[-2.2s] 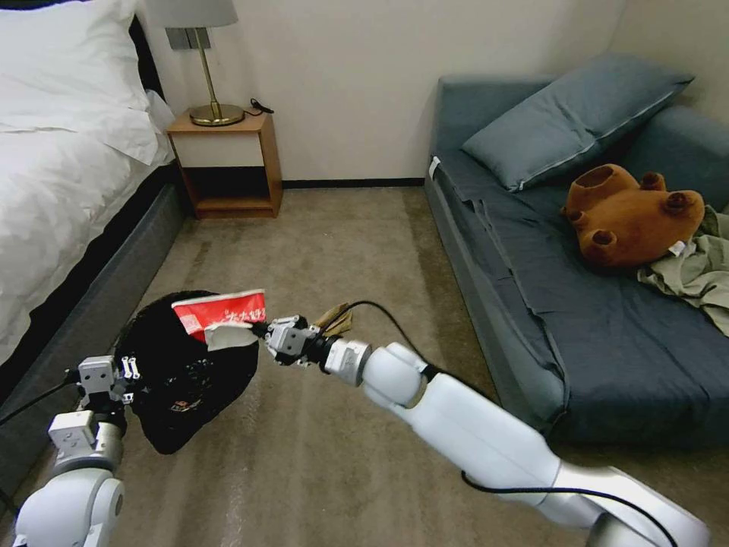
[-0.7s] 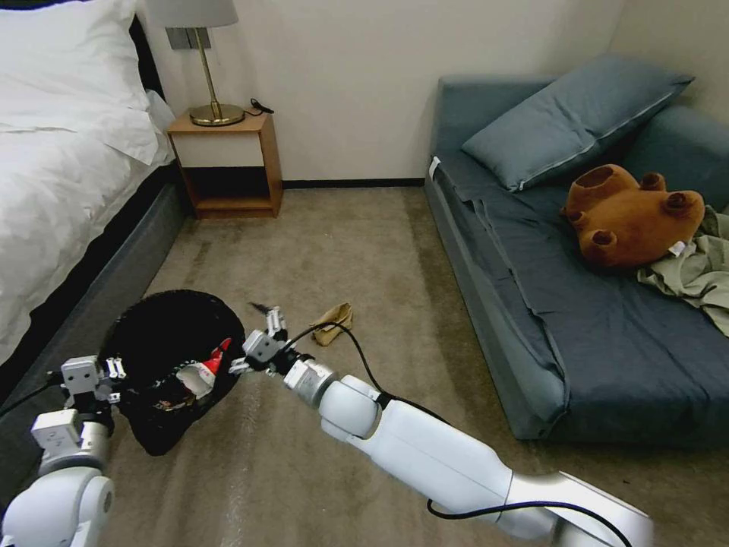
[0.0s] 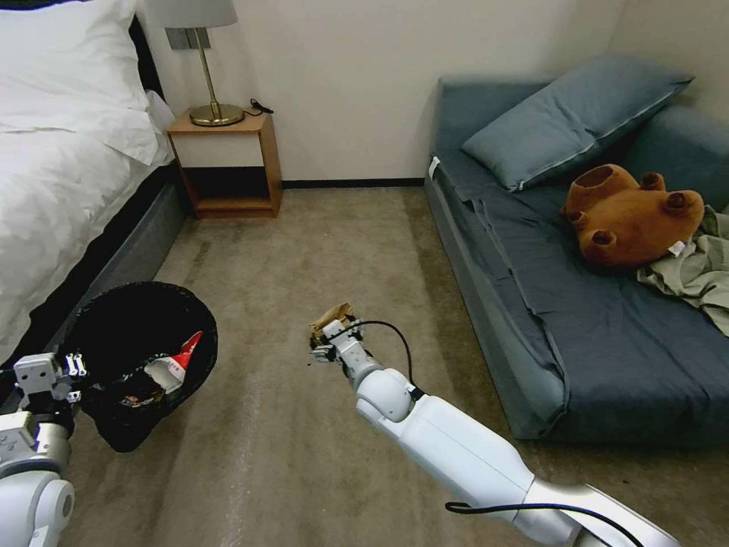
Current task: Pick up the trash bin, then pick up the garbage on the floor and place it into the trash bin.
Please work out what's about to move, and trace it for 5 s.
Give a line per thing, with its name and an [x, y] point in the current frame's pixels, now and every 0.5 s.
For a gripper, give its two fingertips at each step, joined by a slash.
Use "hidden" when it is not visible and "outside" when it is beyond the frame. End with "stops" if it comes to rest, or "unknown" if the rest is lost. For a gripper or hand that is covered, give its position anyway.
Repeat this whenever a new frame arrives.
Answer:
trash bin with black liner: [139, 360] [132, 364] [125, 364] [122, 364] [119, 365] [116, 366] [113, 368] [106, 369] [106, 371] [109, 370] [114, 374]
red and white wrapper: [172, 364] [169, 366] [164, 366] [161, 366] [158, 367] [155, 368] [152, 369] [147, 371] [147, 372] stops
brown paper bag: [331, 324] [331, 324] [331, 324] [331, 330] [330, 337] [330, 346] [329, 356] [326, 369] [324, 383] [321, 400] [318, 411]
robot's left gripper: [69, 339]/[72, 338] [64, 341]/[67, 341] [53, 347]/[56, 346] [53, 344]/[56, 344] [50, 344]/[53, 344] [47, 346]/[50, 345] [42, 347]/[45, 347] [33, 350]/[36, 350] [35, 353]/[38, 352] stops
robot's right gripper: [346, 316]/[312, 339] [363, 331]/[330, 351] [356, 338]/[324, 359] [355, 339]/[323, 361] [352, 341]/[322, 365] [350, 345]/[320, 368] [349, 348]/[320, 373] [342, 355]/[313, 379] [344, 358]/[314, 382] [343, 362]/[313, 386] [339, 371]/[309, 394]

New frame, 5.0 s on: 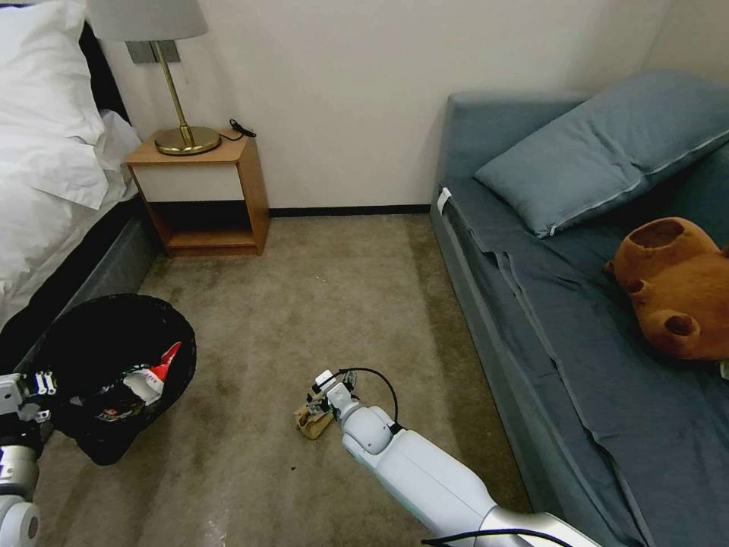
trash bin with black liner: [114, 374] [116, 374] [118, 374] [121, 374] [124, 373] [128, 373] [137, 370] [165, 361] [183, 359] stops
red and white wrapper: [151, 375] [153, 375] [155, 375] [157, 375] [160, 375] [163, 375] [171, 373] [198, 366] [215, 365] hidden hidden
brown paper bag: [318, 411] [318, 411] [318, 411] [318, 411] [316, 403] [314, 395] [309, 365] [271, 299] [216, 298] [201, 331] [214, 357]
robot's left gripper: [40, 355]/[43, 355] [40, 355]/[43, 355] [44, 352]/[47, 351] [51, 354]/[53, 354] [58, 352]/[61, 351] [56, 353]/[59, 352] [67, 351]/[70, 350] [94, 344]/[97, 343] [126, 336]/[129, 336] [124, 338]/[126, 337] [126, 345]/[128, 345]
robot's right gripper: [339, 371]/[309, 394] [334, 375]/[303, 396] [353, 373]/[323, 393] [348, 386]/[323, 404] [336, 394]/[328, 400] [324, 383]/[324, 383] [330, 347]/[329, 347] [302, 272]/[302, 272] [247, 240]/[246, 240] [225, 312]/[225, 312] [237, 312]/[216, 321]

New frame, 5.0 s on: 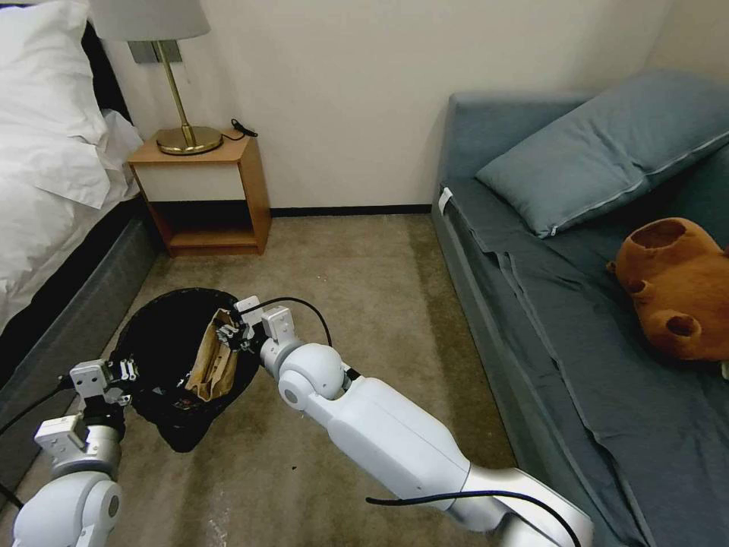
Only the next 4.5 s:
trash bin with black liner: [187, 364] [181, 364] [166, 354] [139, 343] [146, 353] [145, 358] stops
red and white wrapper: hidden hidden hidden [158, 338] [158, 348] [154, 351] stops
brown paper bag: [214, 357] [210, 359] [189, 344] [128, 348] [132, 358] stops
robot's left gripper: [126, 345]/[128, 345] [127, 347]/[129, 347] [106, 358]/[108, 357] [82, 359]/[83, 357] [89, 371]/[90, 369] [80, 377]/[95, 358] [33, 387]/[76, 351] [32, 339]/[96, 324] [120, 320]/[175, 320] [167, 318]/[217, 321]
robot's right gripper: [237, 312]/[216, 321] [204, 310]/[153, 336] [247, 272]/[197, 289] [259, 300]/[210, 315] [281, 324]/[235, 338] [282, 338]/[236, 353] [284, 337]/[237, 351] [302, 332]/[258, 341] [369, 315]/[330, 317] [395, 319]/[357, 319]

